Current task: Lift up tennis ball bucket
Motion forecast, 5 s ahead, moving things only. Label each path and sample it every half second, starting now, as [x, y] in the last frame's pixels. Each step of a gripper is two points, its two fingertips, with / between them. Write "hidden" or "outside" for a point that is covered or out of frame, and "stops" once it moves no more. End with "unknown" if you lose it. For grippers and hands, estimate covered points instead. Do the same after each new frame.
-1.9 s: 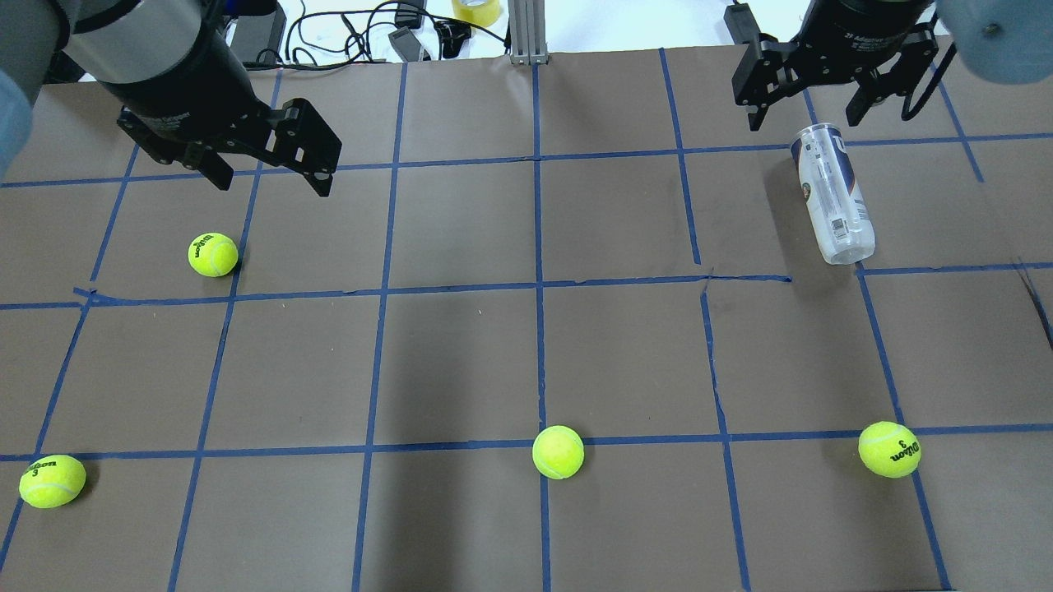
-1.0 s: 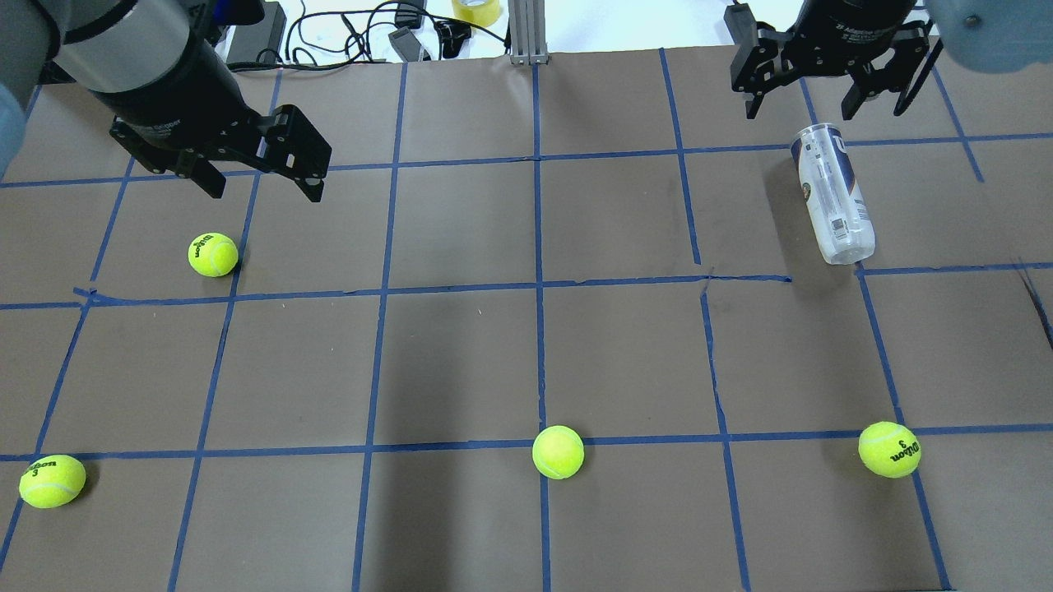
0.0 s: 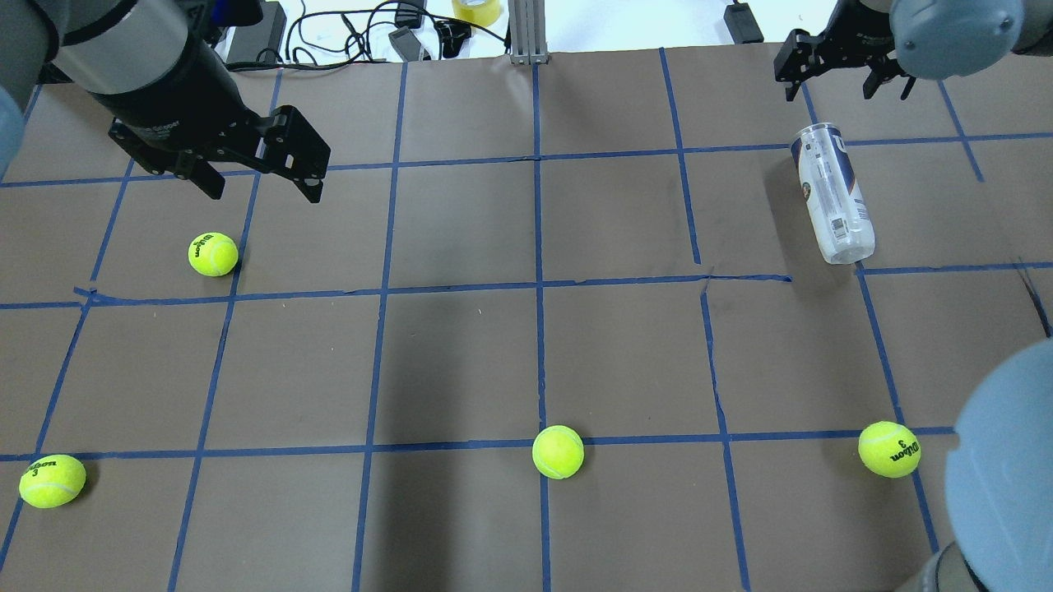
white and blue tennis ball can: [834, 194] [834, 194] [834, 194] [835, 195] [836, 197] [822, 202] [775, 211] [727, 219] [679, 230] [629, 247] [610, 230]
robot's right gripper: [794, 93]/[865, 91] [806, 113]/[867, 107] [790, 138]/[845, 132] [786, 154]/[840, 147] [794, 159]/[844, 152] [798, 160]/[841, 154] [794, 146]/[838, 142] [729, 163]/[775, 168] [666, 178]/[712, 187] [590, 200]/[636, 192] [540, 195]/[574, 165]

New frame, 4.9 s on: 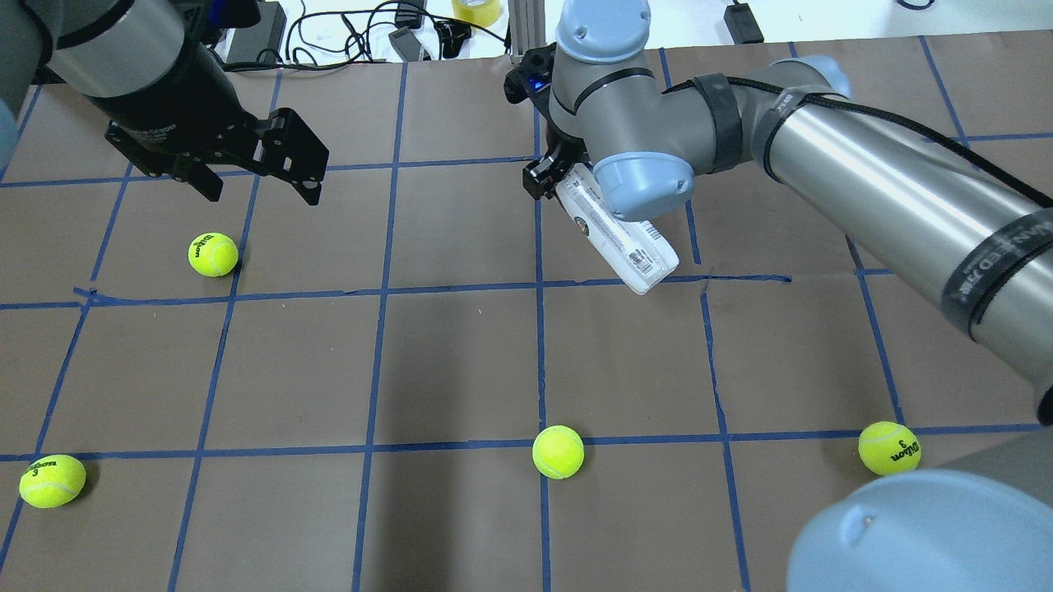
white and blue tennis ball can: [615, 229] [569, 238] [543, 244] [526, 250] [517, 257] [516, 259] [513, 245] stops
robot's left gripper: [223, 194]/[313, 196] [222, 194]/[312, 196] [222, 194]/[312, 196] [221, 194]/[311, 196] [221, 194]/[311, 196] [220, 195]/[311, 197] [221, 196]/[311, 197] [226, 210]/[314, 210] [280, 212]/[353, 209] [366, 208]/[420, 198] [407, 223]/[446, 200]
robot's right gripper: [549, 192]/[585, 165] [491, 229]/[508, 188] [475, 263]/[476, 220] [473, 275]/[471, 231] [463, 284]/[464, 230] [448, 281]/[451, 227] [472, 223]/[484, 166] [537, 154]/[563, 99] [608, 112]/[654, 70] [690, 102]/[749, 77] [741, 115]/[812, 103]

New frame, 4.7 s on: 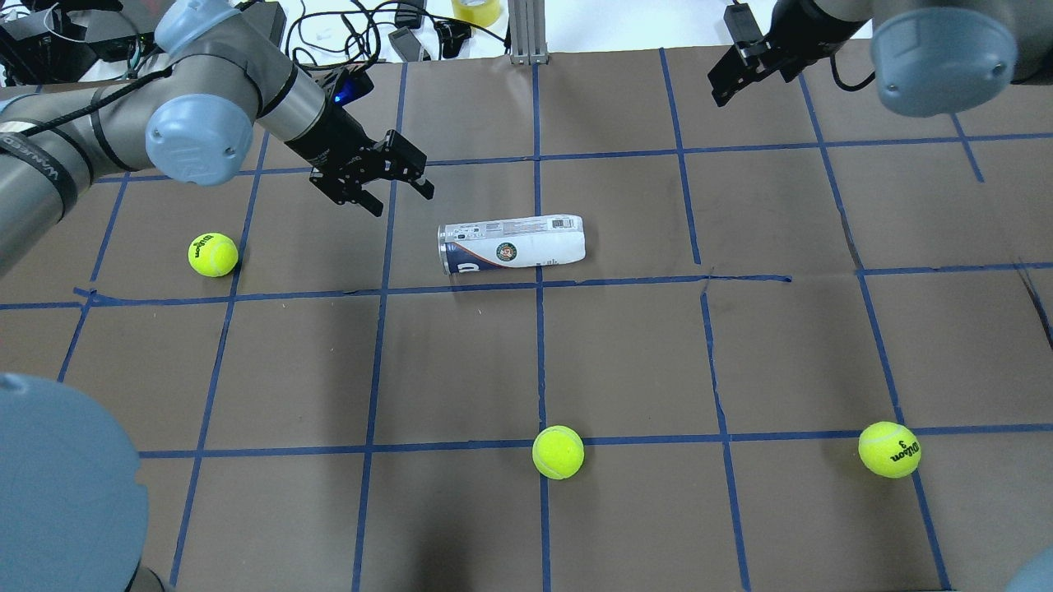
white and blue tennis ball can: [512, 243] [512, 243] [512, 243] [512, 243] [518, 240] [511, 209] [492, 174] [462, 184] [445, 181] stops
robot's left gripper: [382, 211]/[429, 195] [423, 230]/[458, 204] [446, 249]/[474, 219] [454, 246]/[476, 218] [470, 221]/[471, 220] [493, 195]/[493, 195] [473, 139]/[473, 139] [462, 156]/[462, 156] [452, 153]/[452, 153] [458, 160]/[458, 160] [454, 161]/[479, 164]
robot's right gripper: [719, 100]/[781, 78] [734, 114]/[808, 105] [695, 119]/[784, 106] [711, 106]/[808, 100] [753, 94]/[852, 92] [766, 95]/[866, 90] [767, 95]/[867, 91] [767, 96]/[867, 93] [763, 95]/[863, 92] [764, 100]/[863, 97] [761, 103]/[860, 101]

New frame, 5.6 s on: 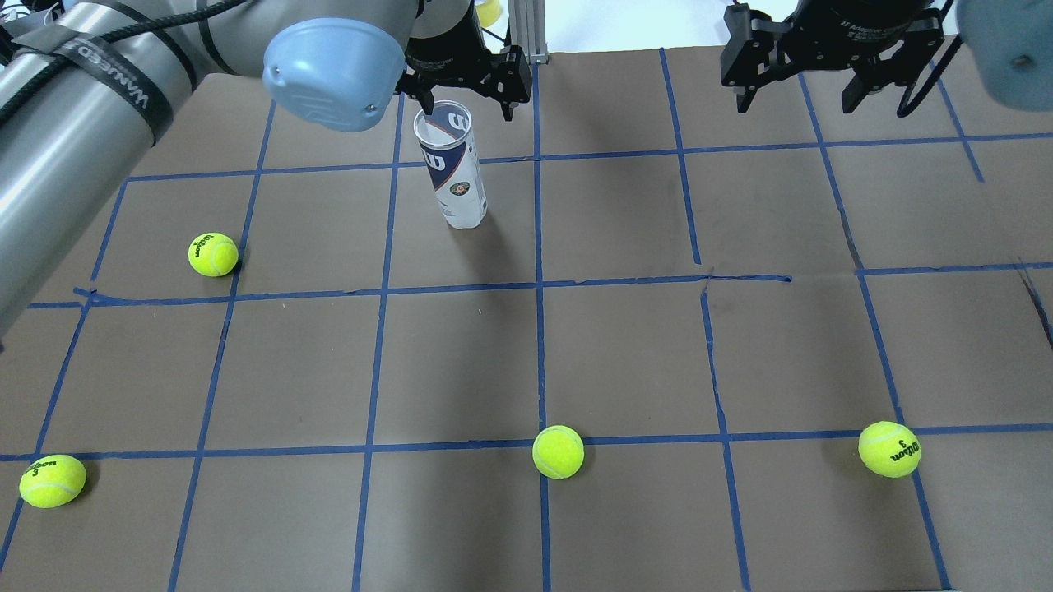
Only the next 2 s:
robot's left gripper: [432, 109]/[504, 113] [370, 145]/[452, 148] [242, 181]/[330, 182] [226, 182]/[316, 181] [227, 184]/[316, 182]
robot's right gripper: [745, 104]/[841, 105] [743, 108]/[838, 109] [742, 110]/[837, 111] [740, 118]/[836, 120] [727, 131]/[820, 137]

